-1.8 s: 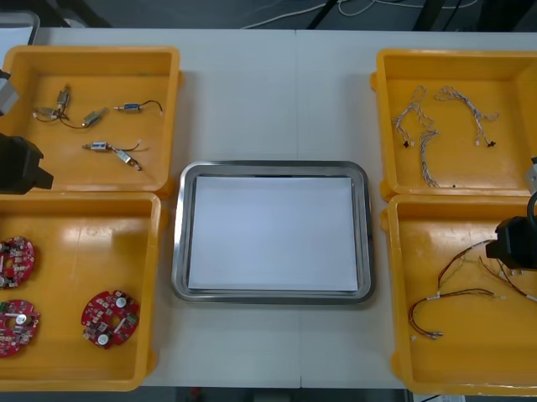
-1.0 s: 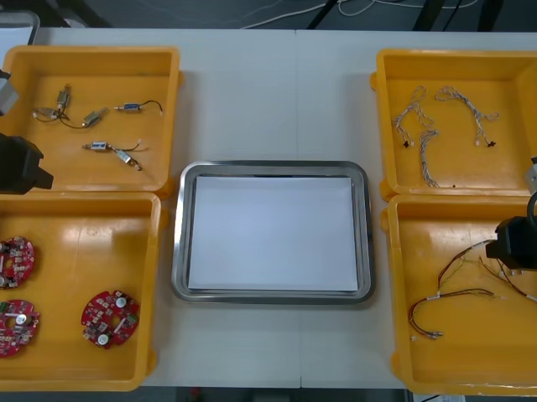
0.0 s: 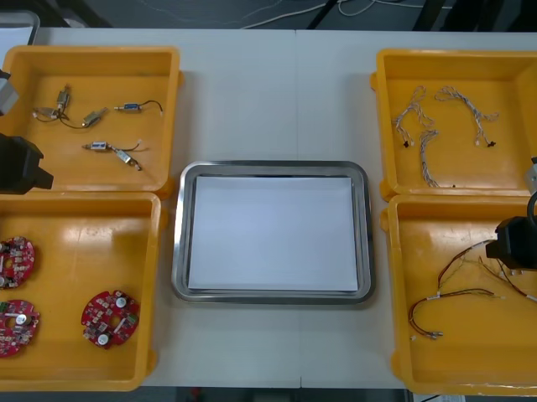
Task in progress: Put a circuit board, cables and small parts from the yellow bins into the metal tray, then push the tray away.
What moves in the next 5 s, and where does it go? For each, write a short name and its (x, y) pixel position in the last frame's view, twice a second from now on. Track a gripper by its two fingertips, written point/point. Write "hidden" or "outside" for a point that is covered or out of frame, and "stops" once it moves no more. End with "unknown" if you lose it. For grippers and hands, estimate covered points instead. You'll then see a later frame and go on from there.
robot's left gripper: (49, 184)/(16, 183) (49, 184)/(16, 183) (49, 184)/(16, 183) (49, 184)/(16, 183) (50, 185)/(16, 184) (55, 195)/(23, 194) (41, 229)/(9, 227) (37, 267)/(5, 266) (25, 290)/outside (25, 287)/outside (18, 295)/outside
robot's right gripper: (489, 253)/(521, 256) (489, 253)/(521, 256) (489, 253)/(521, 256) (489, 253)/(521, 256) (490, 258)/(522, 261) (492, 257)/(525, 269) (485, 256)/(513, 278) (476, 263)/(497, 292) (471, 271)/(489, 300) (447, 277)/(463, 305) (431, 272)/(444, 300)

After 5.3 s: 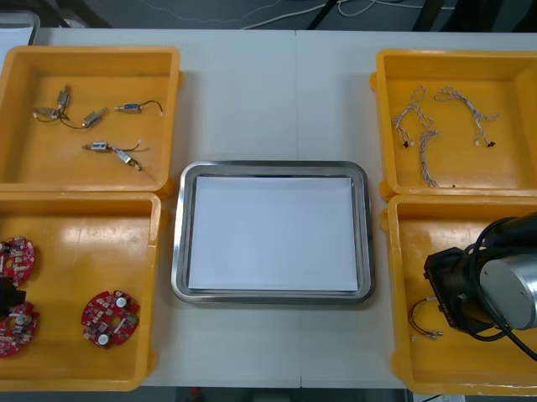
round red circuit board: (12, 327) (12, 327) (12, 327) (12, 327) (10, 327) (8, 327) (22, 318) (49, 304) (70, 291) (76, 290) (77, 291)
red, black and yellow cable: (445, 307) (445, 307) (445, 307) (444, 305) (447, 304) (454, 305) (468, 302) (507, 280) (533, 268) hidden (523, 234)
robot's left gripper: (22, 297)/outside (29, 305)/outside (31, 311)/(2, 310) (33, 316)/(7, 315) (25, 320)/(10, 319) (23, 320)/(15, 319) (37, 311)/(30, 310) (65, 297)/(58, 296) (91, 282)/(84, 281) (102, 289)/(78, 284) (94, 293)/(70, 289)
robot's right gripper: (428, 278)/(440, 306) (423, 283)/(433, 311) (419, 282)/(429, 309) (420, 285)/(426, 302) (423, 295)/(424, 295) (440, 298)/(440, 299) (456, 307)/(456, 308) (502, 276)/(503, 277) outside outside (525, 236)/(526, 236)

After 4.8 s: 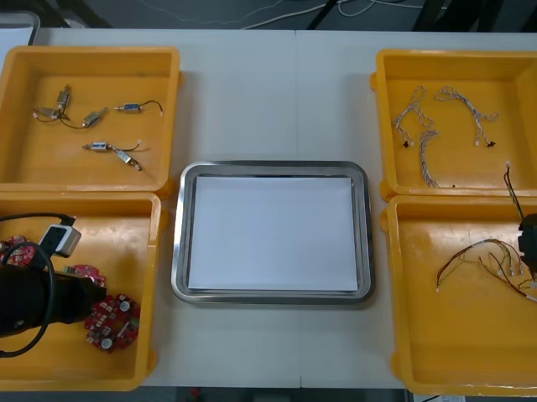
red, black and yellow cable: (529, 236) (514, 232) (500, 227) (493, 225) (498, 224) stops
robot's left gripper: (104, 293)/(81, 289) (80, 281)/(57, 276) (69, 266)/(45, 262) (54, 258)/(29, 256) (51, 261)/(24, 259) (68, 262)/(42, 262) (75, 263)/(50, 262) (77, 266)/(53, 264) (80, 267)/(57, 265) (81, 268)/(57, 266) (80, 272)/(59, 270)
robot's right gripper: (522, 246)/(523, 246) (512, 232)/(512, 231) (494, 235)/(495, 235) (494, 238)/(494, 238) (499, 238)/(499, 238) stops

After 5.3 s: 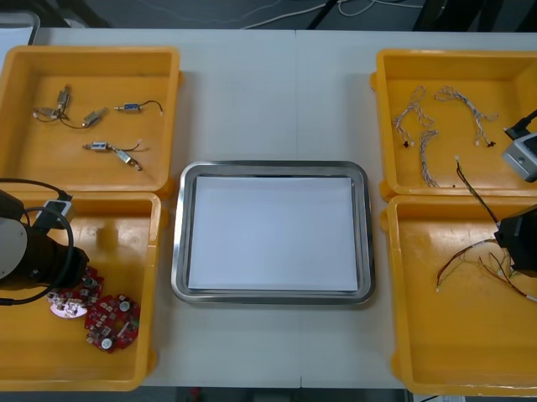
round red circuit board: (75, 291) (78, 294) (78, 278) (72, 260) (70, 242) (118, 231) (162, 233) (196, 246) (212, 253) stops
robot's left gripper: (71, 272)/(67, 272) (75, 275)/(71, 275) (83, 264)/(79, 263) (66, 236)/(61, 235) (58, 218)/(53, 217) (114, 212)/(110, 212) (156, 211)/(151, 211) (191, 229)/(187, 228) (209, 232)/(205, 231) stops

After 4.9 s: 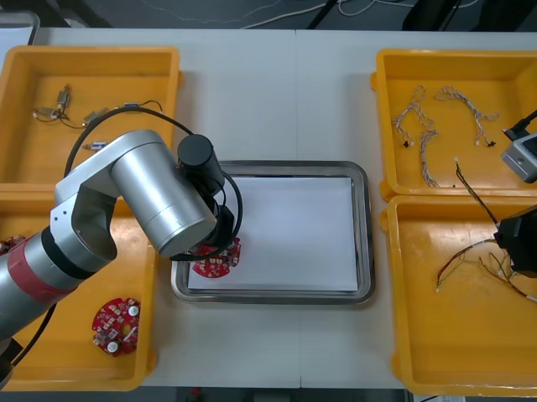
red, black and yellow cable: (498, 224) (498, 224) (498, 224) (498, 224) (498, 224) (475, 236) (430, 247) (393, 248) (353, 252) (332, 260) (322, 265)
robot's left gripper: (208, 234)/(204, 233) (214, 238)/(210, 237) (216, 237)/(206, 236) (224, 237)/(198, 234) (226, 226)/(198, 224) (190, 187)/(160, 188) (151, 158)/(121, 163) (116, 140)/(88, 143) (95, 135)/(71, 126) (96, 135)/(78, 120) (97, 138)/(86, 117)
robot's right gripper: (499, 240)/(499, 240) (499, 240)/(499, 240) (499, 240)/(499, 240) (499, 240)/(499, 240) (499, 241)/(500, 241) (475, 253)/(476, 253) (431, 263)/(431, 262) (401, 264)/(401, 263) (350, 261)/(350, 260) (329, 273)/(329, 273) (321, 275)/(321, 274)

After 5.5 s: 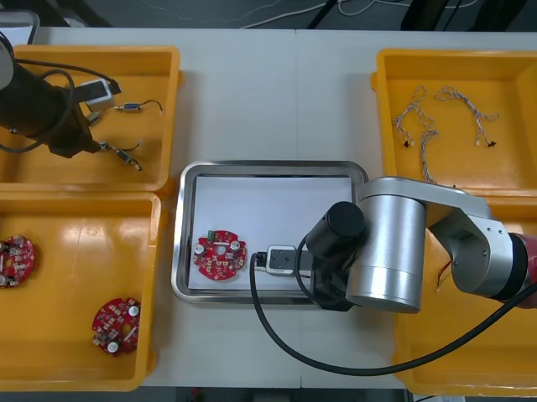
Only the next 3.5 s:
robot's left gripper: (98, 148)/(89, 127) (93, 151)/(84, 129) (90, 159)/(80, 139) (106, 156)/(97, 136) (110, 157)/(101, 137) (106, 160)/(98, 142) (109, 156)/(106, 149) (109, 159)/(106, 152)
robot's right gripper: (320, 282)/(320, 270) (318, 292)/(320, 263) (330, 274)/(334, 245) (354, 247)/(368, 220) (393, 226)/(418, 206) (438, 219)/(470, 214) (476, 206)/(511, 212) (492, 191)/(525, 201)

